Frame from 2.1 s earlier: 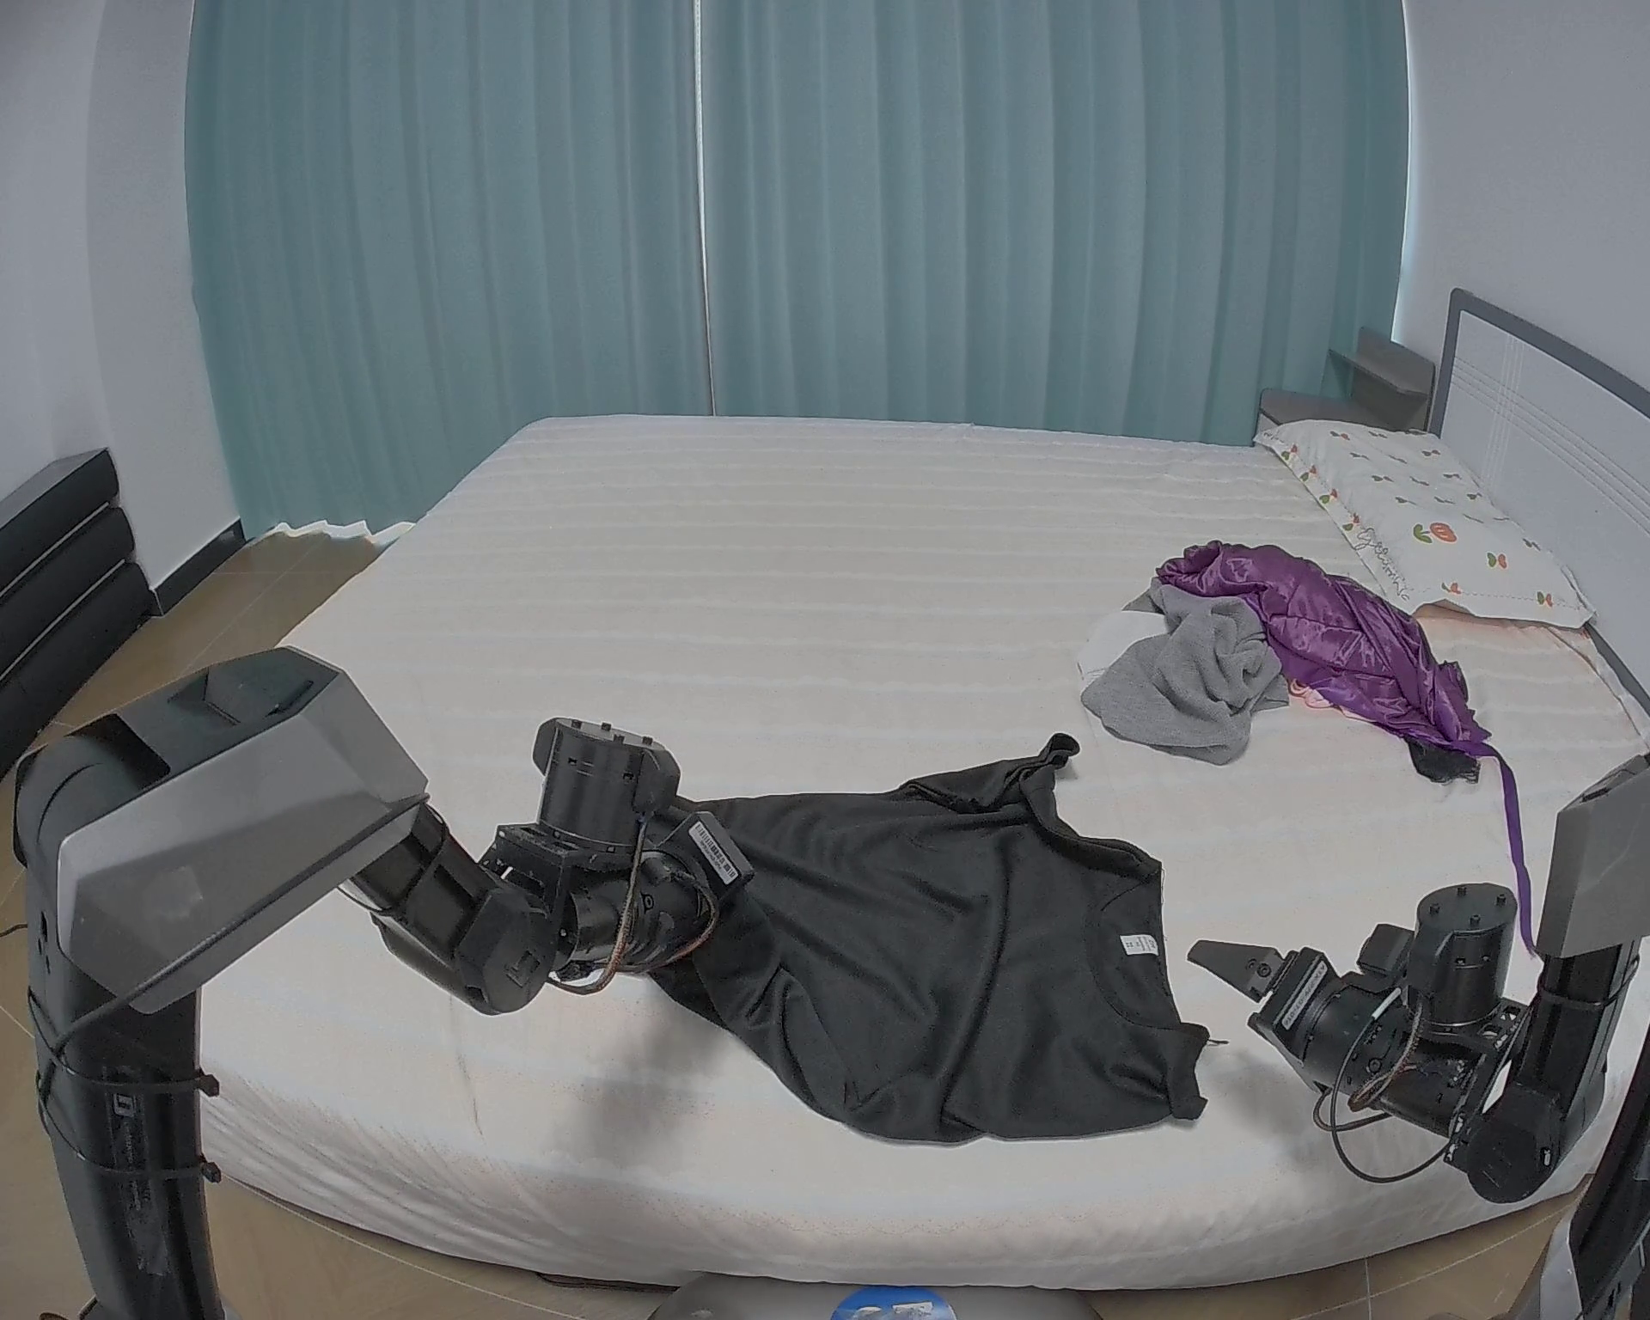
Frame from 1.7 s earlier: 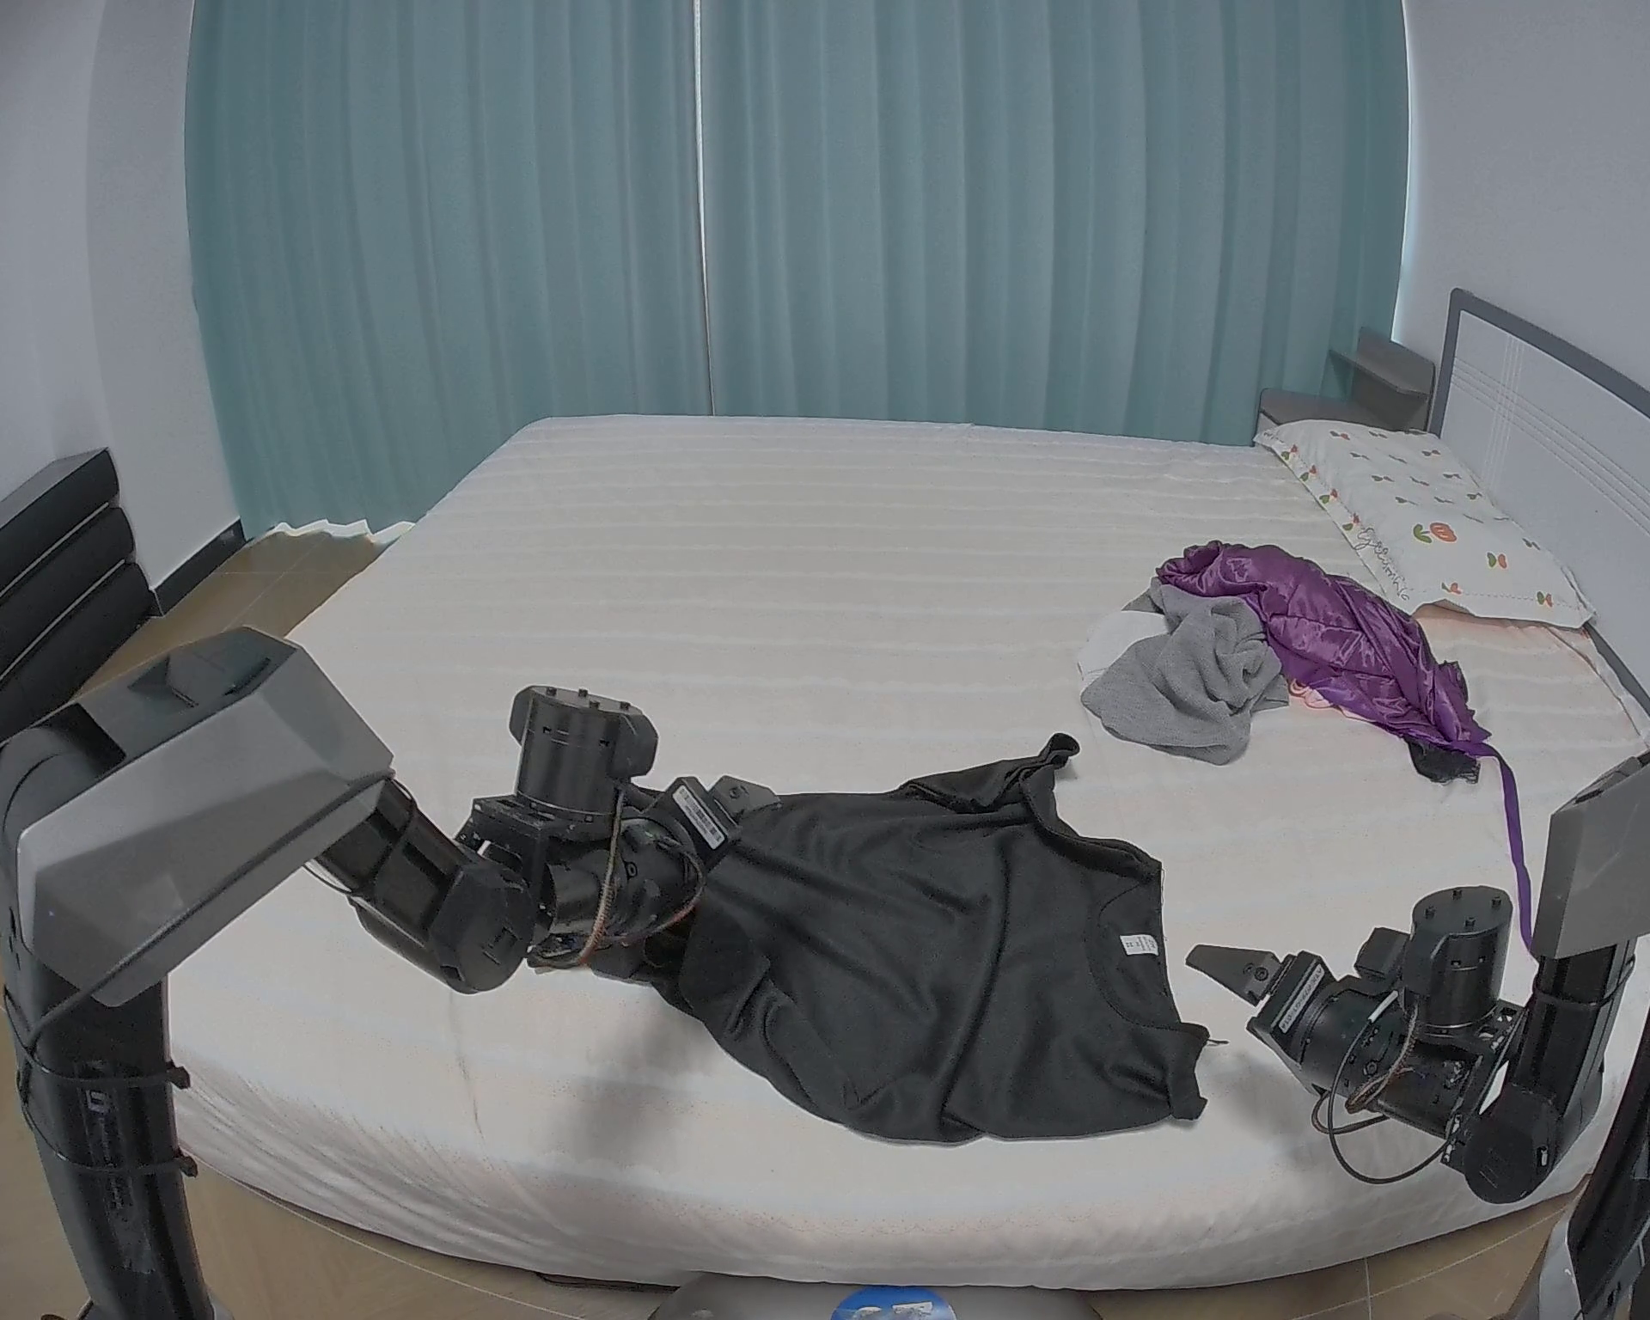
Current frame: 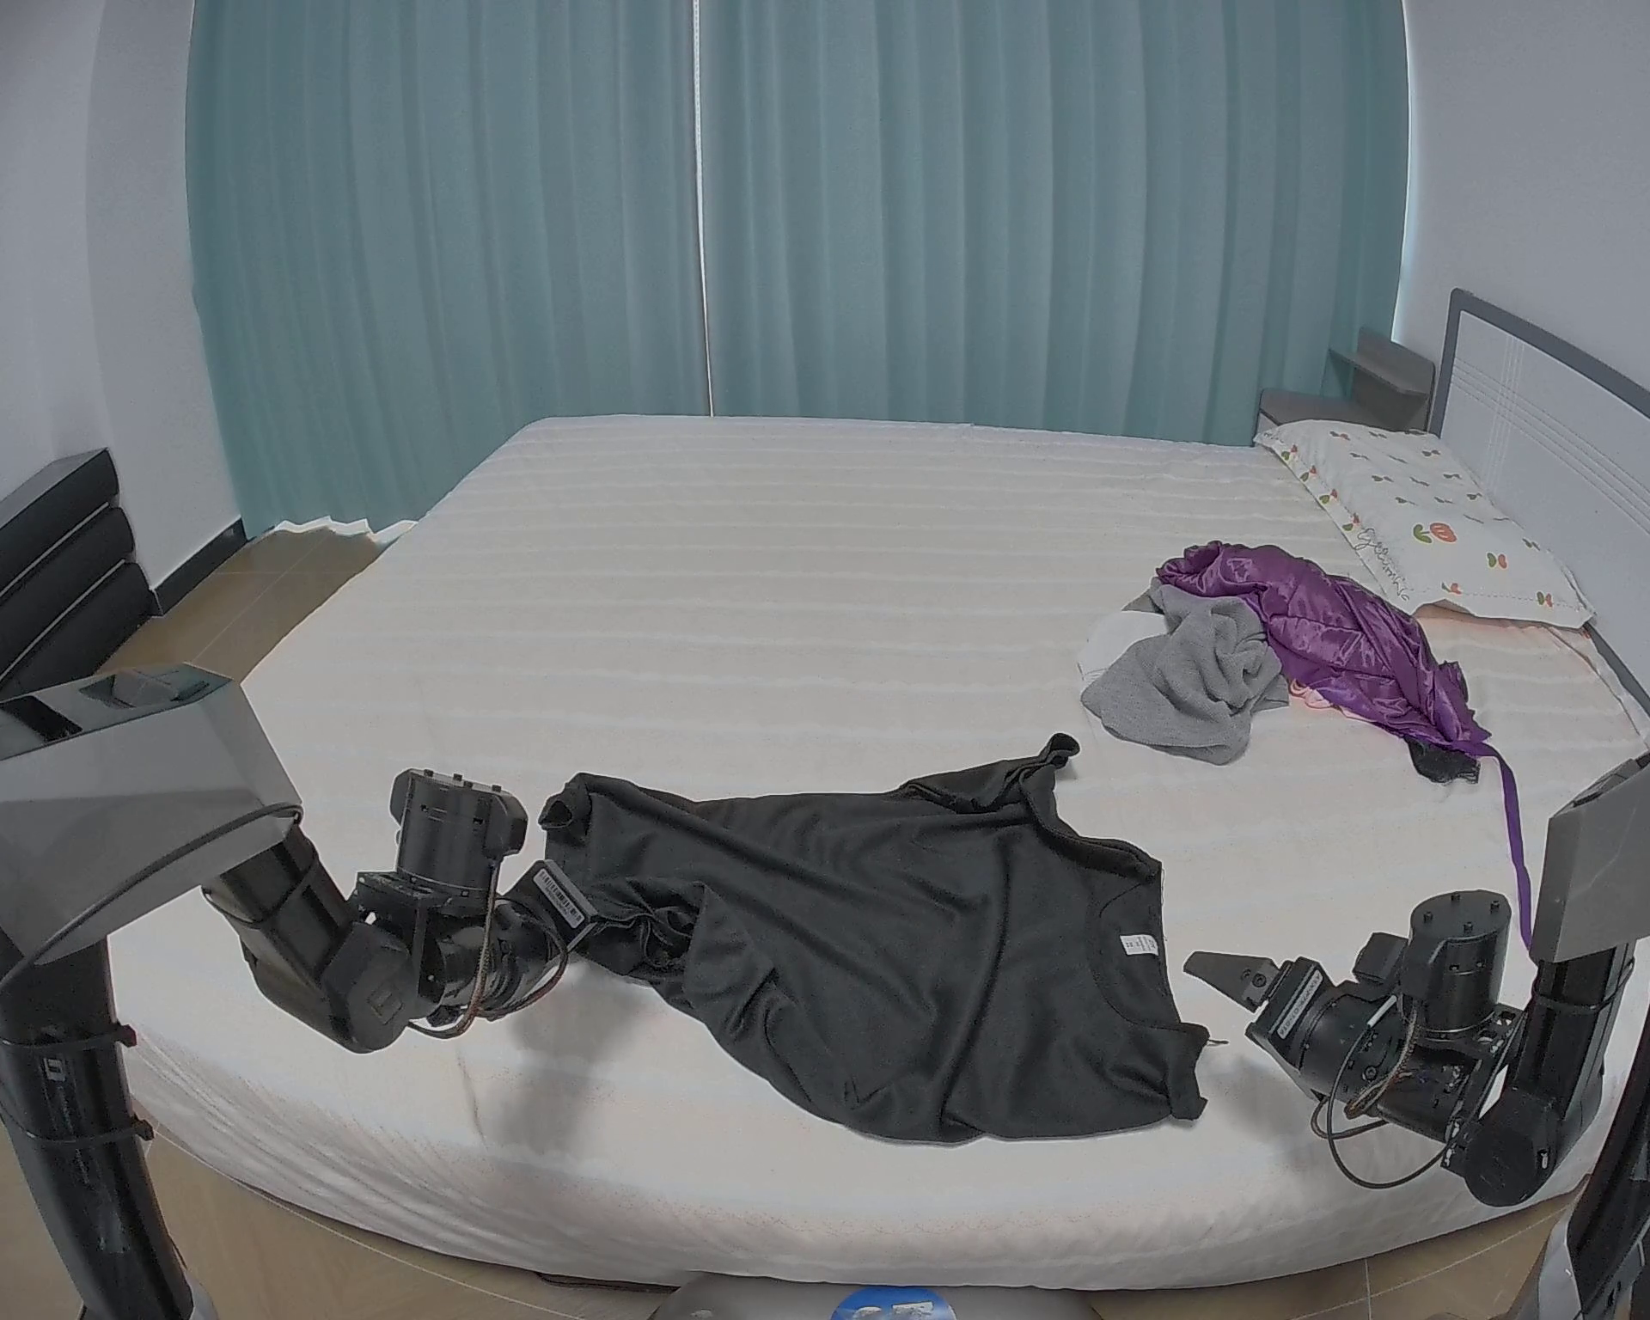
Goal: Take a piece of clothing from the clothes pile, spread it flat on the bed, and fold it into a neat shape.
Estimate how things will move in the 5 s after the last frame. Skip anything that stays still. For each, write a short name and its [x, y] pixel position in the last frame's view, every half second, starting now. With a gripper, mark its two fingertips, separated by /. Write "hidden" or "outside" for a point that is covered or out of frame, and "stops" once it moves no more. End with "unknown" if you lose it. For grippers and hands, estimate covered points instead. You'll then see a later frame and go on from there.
black T-shirt: [897, 938] [879, 939] [858, 942] [857, 944] [856, 946] [856, 946] [856, 946] [855, 947] [851, 949] [835, 957] [821, 958]
robot's left gripper: [571, 927]/[575, 923] [494, 938]/[498, 933] [405, 976]/[410, 971] [408, 898]/[412, 894] [412, 935]/[467, 869] [444, 1020]/[516, 949] [484, 1018]/[565, 962] [505, 1016]/[519, 1008] [473, 1014]/[478, 1011] [404, 1039]/[409, 1037] [342, 1032]/[346, 1029]
robot's right gripper: [1193, 964]/[1252, 1030] [1194, 963]/[1253, 1029] [1193, 963]/[1253, 1029] [1193, 963]/[1253, 1028] [1193, 964]/[1252, 1029] [1193, 964]/[1252, 1029] [1193, 963]/[1252, 1029] [1193, 963]/[1252, 1029] [1193, 964]/[1252, 1029] [1191, 972]/[1251, 1036] [1140, 1018]/[1209, 1073]

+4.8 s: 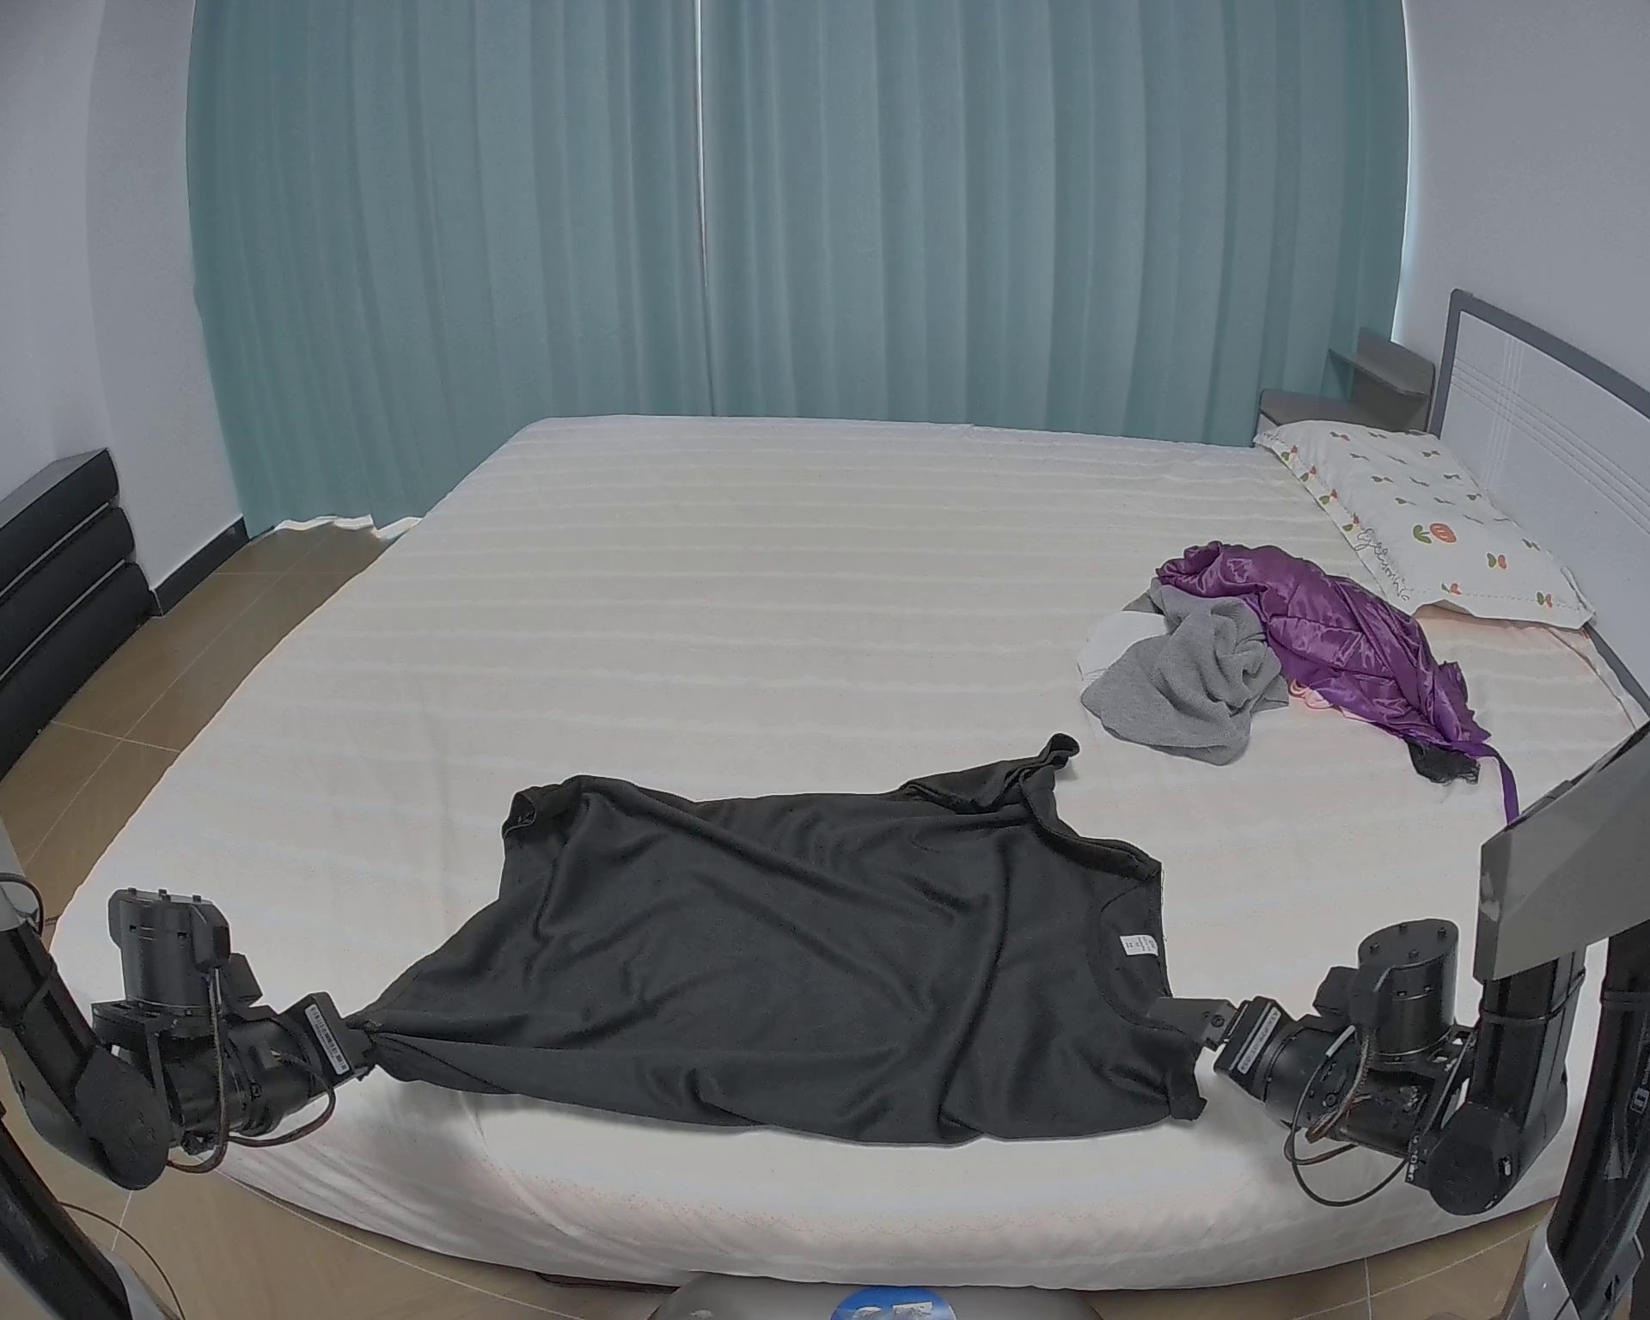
black T-shirt: [825, 962] [814, 952] [804, 942] [784, 918] [779, 923] [779, 925] [779, 926] [779, 926] [789, 930] [826, 955] [833, 971]
robot's right gripper: [1160, 1008]/[1227, 1066] [1160, 1019]/[1169, 1025] [1168, 878]/[1172, 881] [1133, 778]/[1136, 782] [1091, 771]/[1154, 830] [1145, 811]/[1208, 873] [1092, 955]/[1164, 1002] [1085, 950]/[1117, 971] [1139, 964]/[1142, 967] [1216, 1006]/[1219, 1010] [1255, 1066]/[1258, 1068]

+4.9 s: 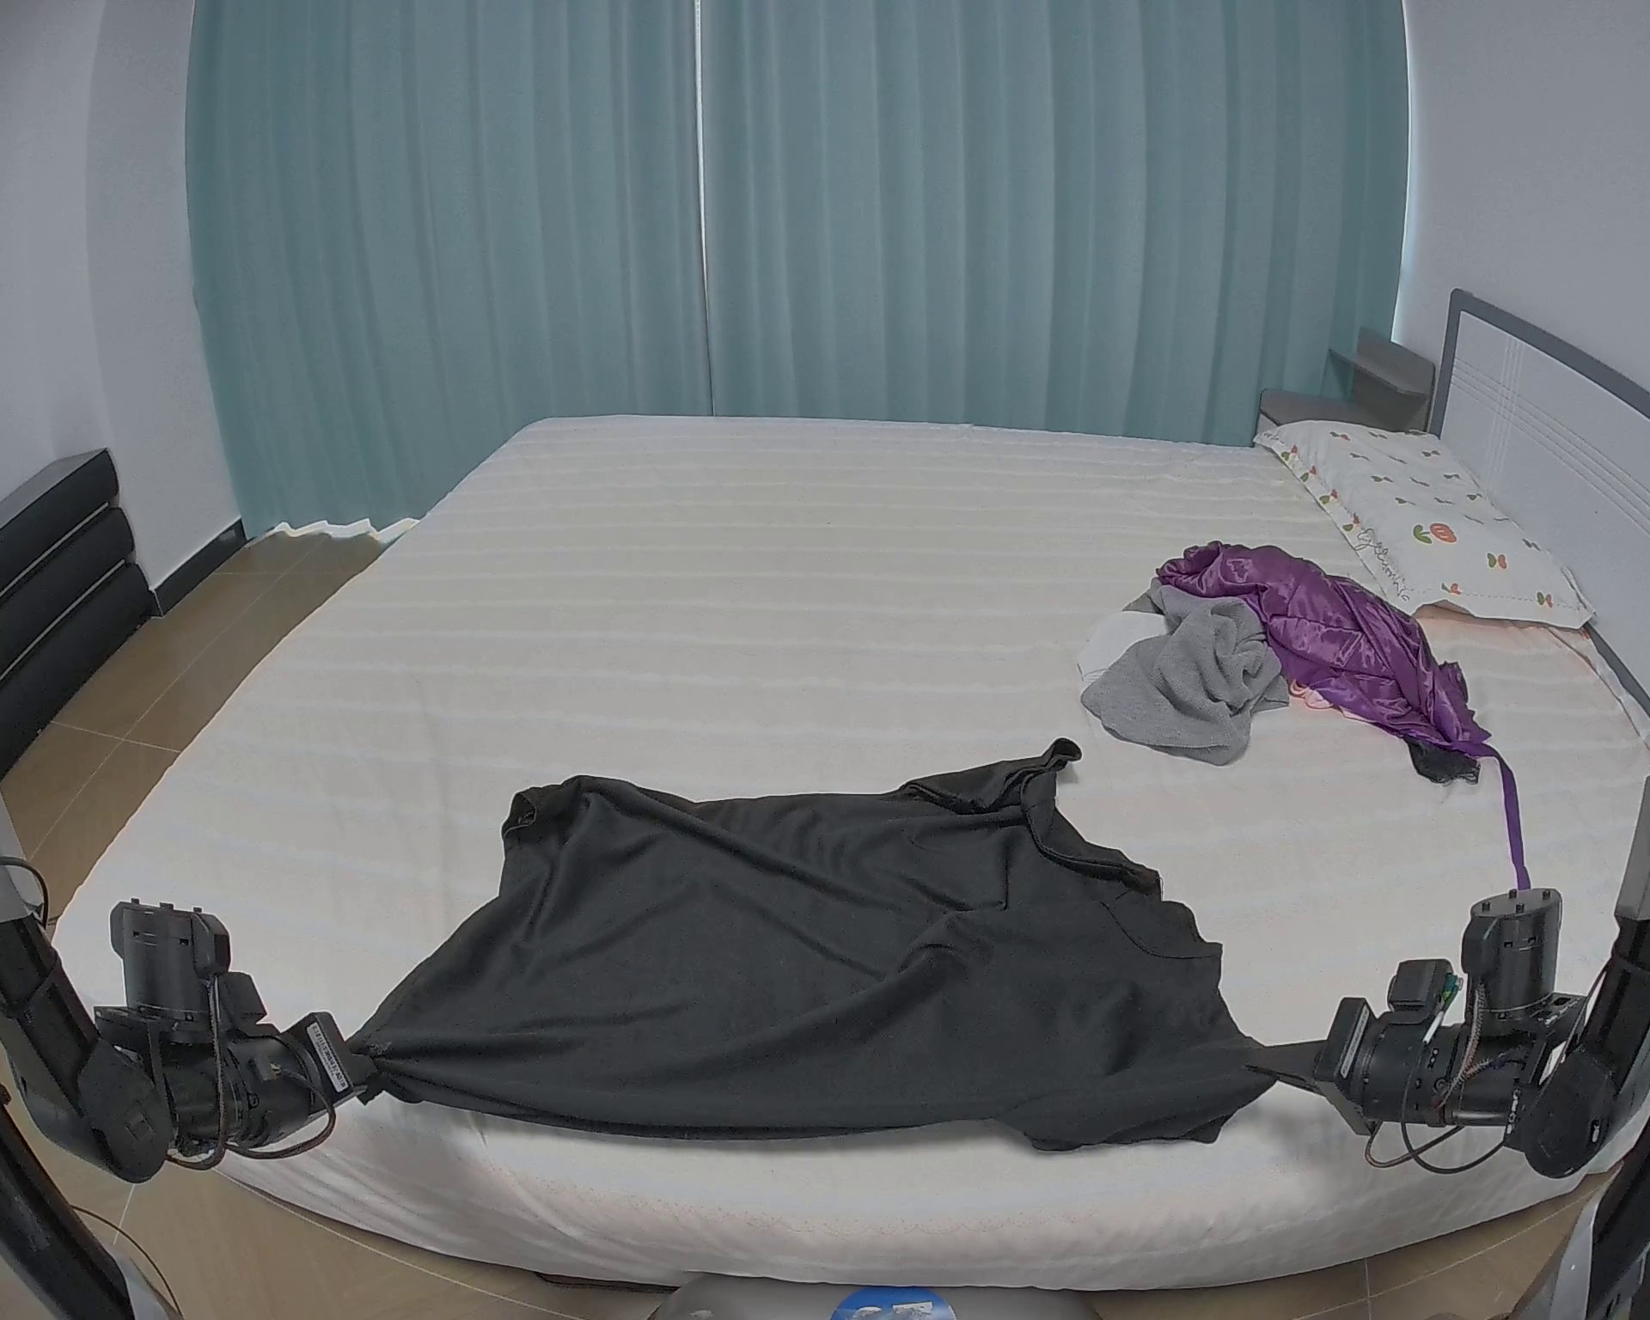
black T-shirt: [833, 969] [833, 976] [831, 998] [826, 1019] [829, 1030] [830, 1031] [830, 1031] [830, 1033] [830, 1034] [836, 1034] [868, 1038]
robot's left gripper: [365, 1067]/[369, 1064] [351, 1069]/[356, 1067] [355, 1106]/[360, 1104] [370, 1140]/[375, 1139] [351, 1166]/[425, 1150] [340, 1156]/[435, 1132] [340, 1149]/[434, 1124] [339, 1133]/[430, 1099] [332, 1116]/[423, 1082] [332, 1103]/[418, 1060] [331, 1102]/[418, 1059]
robot's right gripper: [1250, 1056]/[1253, 1059] [1274, 1056]/[1277, 1059] [1277, 1116]/[1281, 1118] [1239, 1150]/[1243, 1150] [1187, 1115]/[1259, 1133] [1190, 1059]/[1261, 1087] [1231, 1095]/[1235, 1097] [1249, 1112]/[1253, 1114] [1229, 1055]/[1293, 1102] [1250, 993]/[1304, 1051] [1252, 989]/[1306, 1047]

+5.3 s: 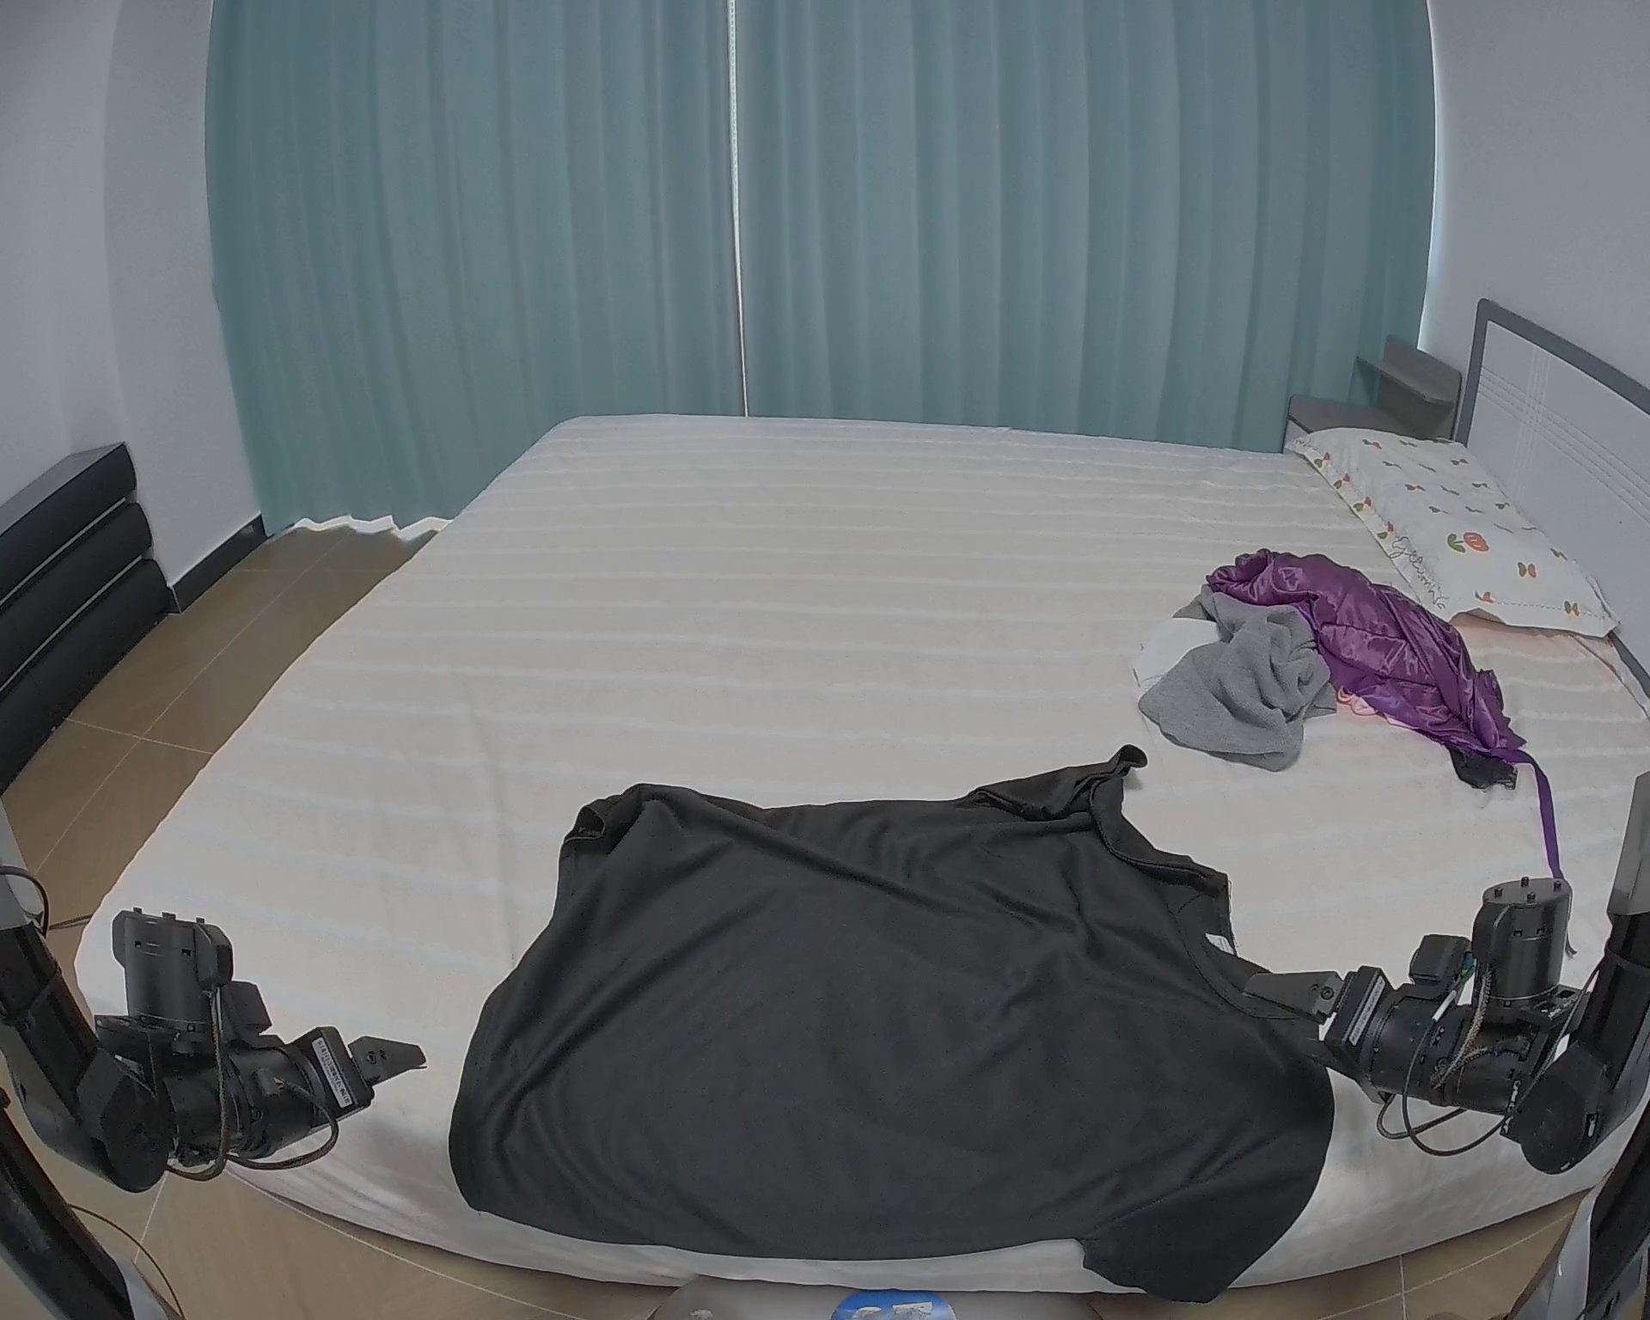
robot's left gripper: [332, 1098]/[418, 1055] [334, 1019]/[416, 966] [391, 894]/[476, 835] [470, 818]/[552, 756] [531, 813]/[609, 756] [558, 826]/[637, 786] [560, 796]/[567, 793] [536, 719]/[542, 716] [531, 711]/[537, 708] [533, 721]/[539, 718] [537, 725]/[542, 722]
robot's right gripper: [1252, 988]/[1306, 1046] [1249, 988]/[1302, 1047] [1240, 979]/[1291, 1040] [1233, 987]/[1284, 1047] [1227, 996]/[1280, 1056] [1222, 996]/[1276, 1055] [1189, 952]/[1244, 1008] [1110, 802]/[1172, 862] [1044, 776]/[1112, 831] [1026, 803]/[1094, 855] [1162, 762]/[1226, 812]

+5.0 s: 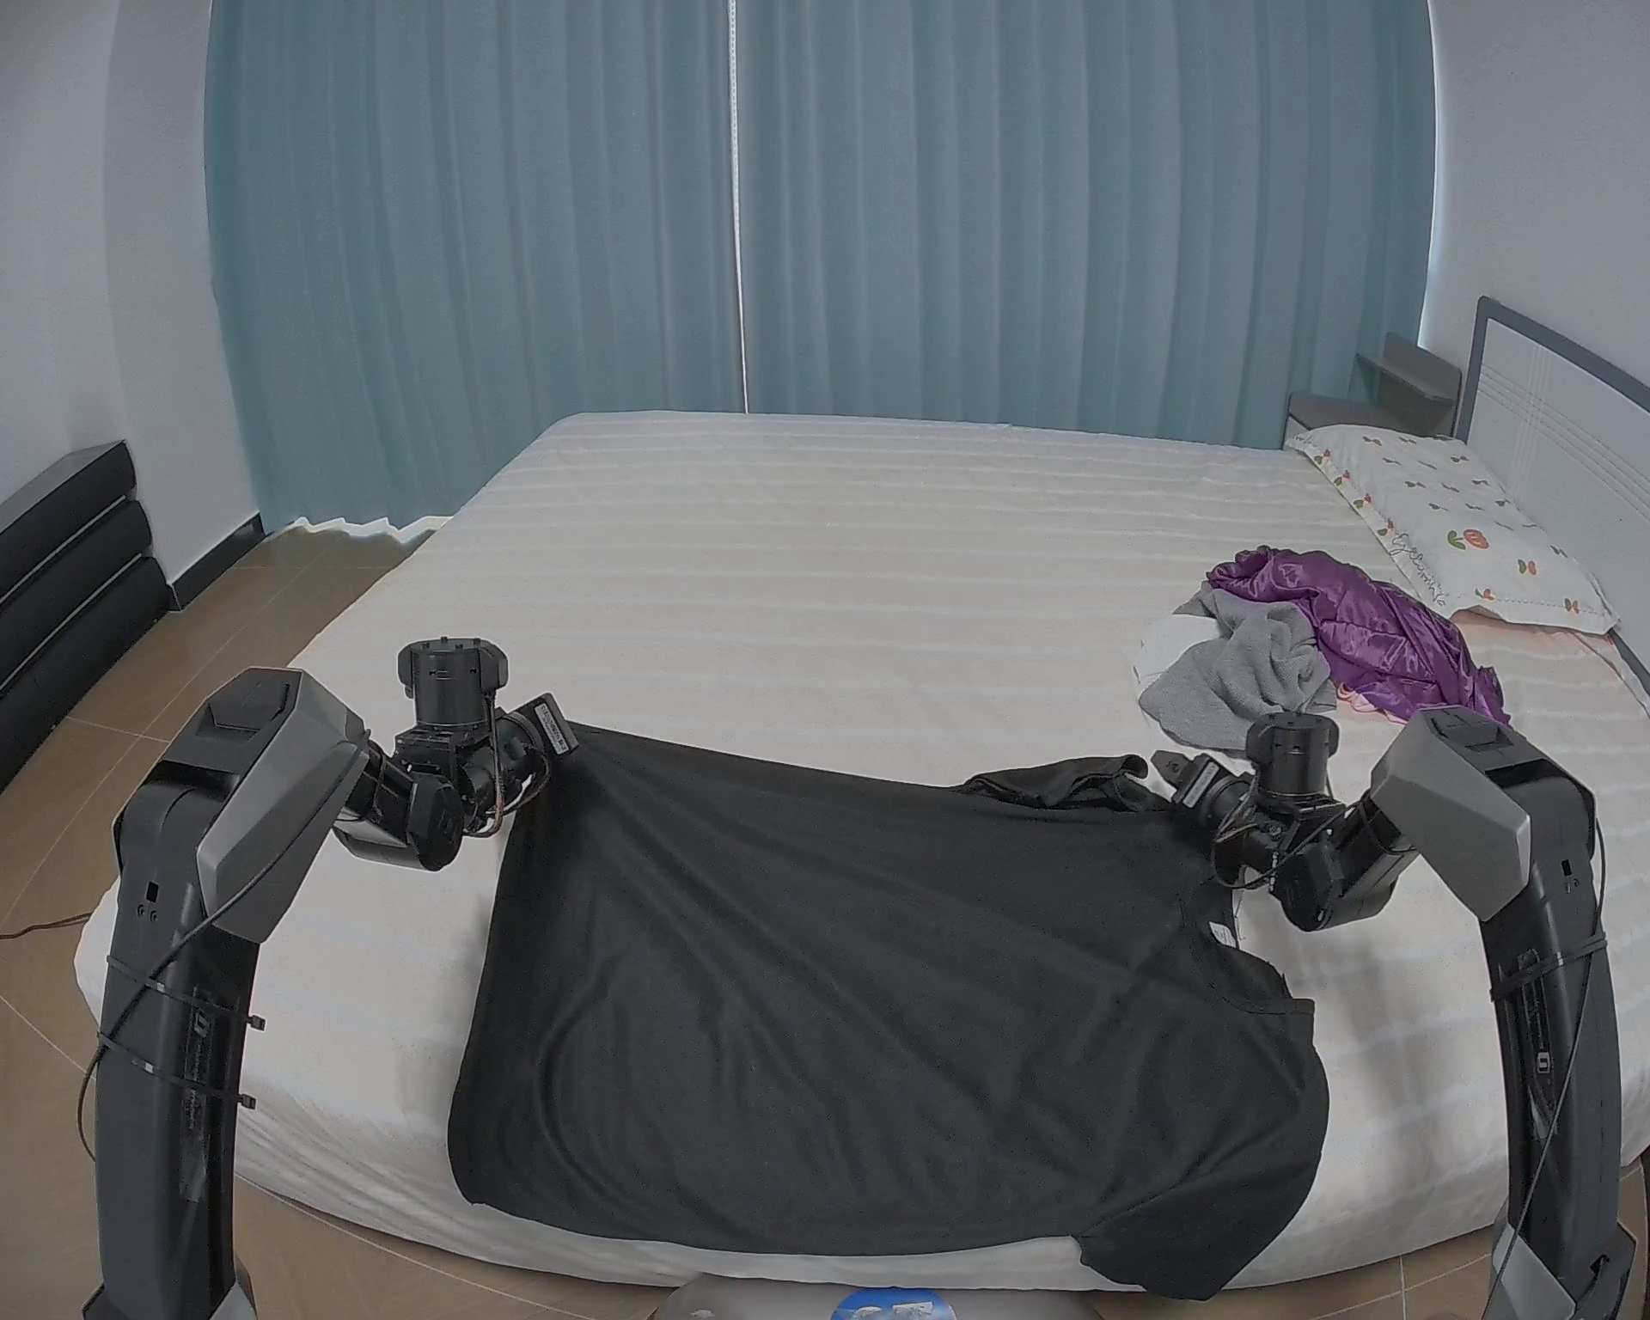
black T-shirt: [879, 1018] [879, 1021] [879, 1021] [879, 1021] [879, 1016] [882, 990] [887, 952] [888, 931] [884, 953] [884, 962] [884, 971]
robot's left gripper: [537, 725]/[542, 722] [539, 737]/[545, 734] [539, 739]/[545, 736] [538, 742]/[544, 739] [540, 741]/[545, 738] [533, 719]/[539, 715] [529, 675]/[535, 671] [535, 684]/[541, 681] [552, 706]/[557, 703] [526, 738]/[601, 698] [486, 761]/[561, 708]
robot's right gripper: [1162, 762]/[1226, 812] [1151, 738]/[1216, 786] [1144, 759]/[1214, 795] [1113, 778]/[1188, 805] [1144, 776]/[1148, 777] [1186, 706]/[1190, 708] [1215, 625]/[1219, 627] [1215, 625]/[1219, 627] [1190, 698]/[1194, 700] [1145, 701]/[1216, 738] [1171, 727]/[1239, 776]

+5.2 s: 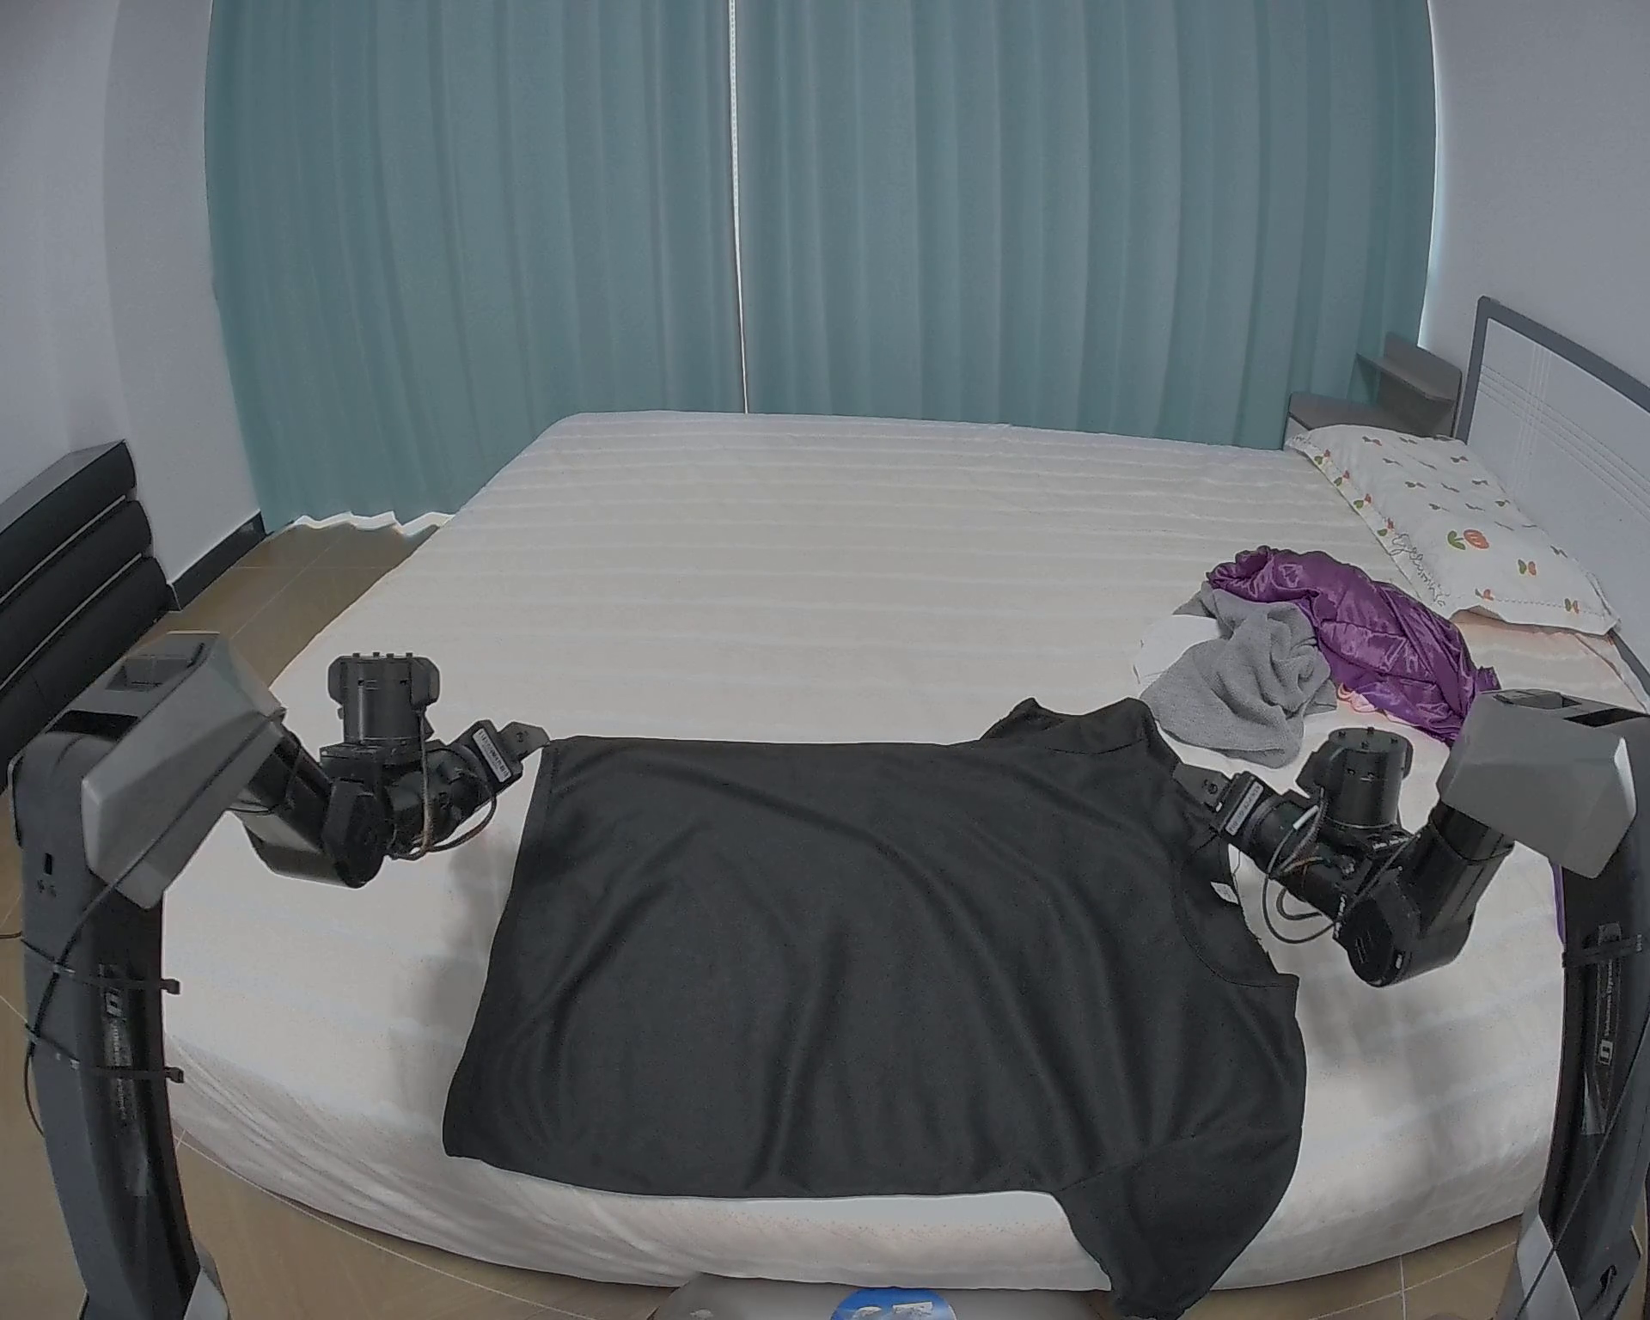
black T-shirt: [884, 975] [884, 975] [884, 975] [884, 931] [884, 905] stops
robot's left gripper: [466, 796]/[541, 738] [422, 957]/[497, 882] [422, 1035]/[493, 954] [421, 1041]/[493, 961] [444, 1040]/[522, 974] [455, 1060]/[537, 1003] [461, 1060]/[542, 1004] [471, 1056]/[532, 1014] [483, 1050]/[488, 1046] stops
robot's right gripper: [1182, 773]/[1249, 823] [1226, 898]/[1281, 964] [1236, 954]/[1285, 1023] [1233, 958]/[1282, 1027] [1231, 961]/[1280, 1030] [1230, 963]/[1280, 1031] [1226, 972]/[1276, 1040] [1224, 976]/[1274, 1043] [1222, 982]/[1273, 1050] [1202, 1035]/[1261, 1094] [1229, 961]/[1280, 1025]

